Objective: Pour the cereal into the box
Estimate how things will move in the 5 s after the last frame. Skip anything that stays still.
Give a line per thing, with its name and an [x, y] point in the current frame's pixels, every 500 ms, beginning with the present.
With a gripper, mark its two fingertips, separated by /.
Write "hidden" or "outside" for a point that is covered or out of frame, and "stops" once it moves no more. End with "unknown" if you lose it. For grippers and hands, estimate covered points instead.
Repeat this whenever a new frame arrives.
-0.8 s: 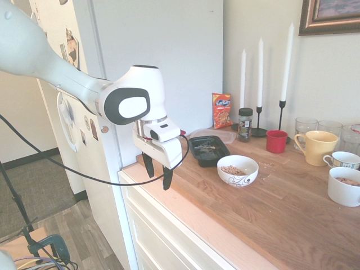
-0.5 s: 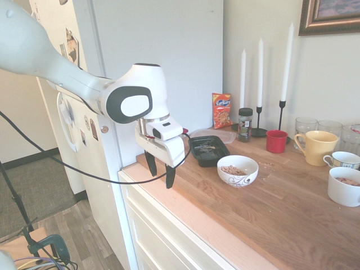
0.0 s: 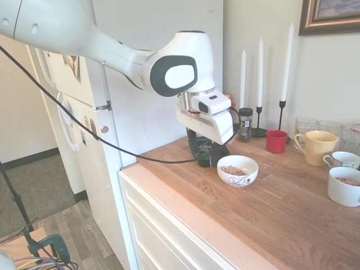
white patterned bowl: [238, 171] [238, 171] [238, 171] [239, 171] [241, 170] [244, 170] [246, 165] [242, 151] [239, 138] [233, 134] [230, 134]
light brown cereal: [233, 172] [233, 172] [233, 172] [235, 171] [237, 171] [241, 170] [244, 167] hidden hidden hidden hidden
robot gripper: [196, 156]/[214, 167] [236, 148]/[255, 162] [249, 161]/[268, 176] [250, 170]/[267, 185] [252, 175]/[266, 189] [255, 176]/[262, 186] [257, 172]/[261, 178] [254, 154]/[258, 160] [250, 137]/[256, 142] [243, 131]/[249, 134] [237, 128]/[243, 128]

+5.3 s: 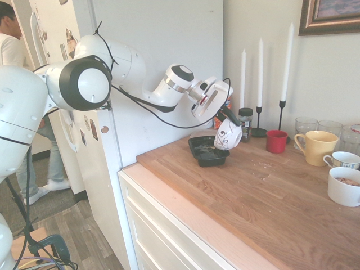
white patterned bowl: [228, 134] [224, 132] [219, 128] [216, 123] [218, 123] [220, 124] [226, 120] [233, 127] [247, 140] [259, 155] [264, 168]
light brown cereal: hidden [213, 148] [210, 151] [209, 153] stops
robot gripper: [233, 126]/[240, 125] [227, 122]/[233, 120] [221, 117]/[227, 114] [216, 111]/[222, 108] [217, 111]/[223, 107] [217, 111]/[224, 106] [228, 110]/[234, 108] [243, 123]/[249, 125] [256, 144]/[261, 148] [267, 163]/[270, 170] [271, 178]/[275, 185]

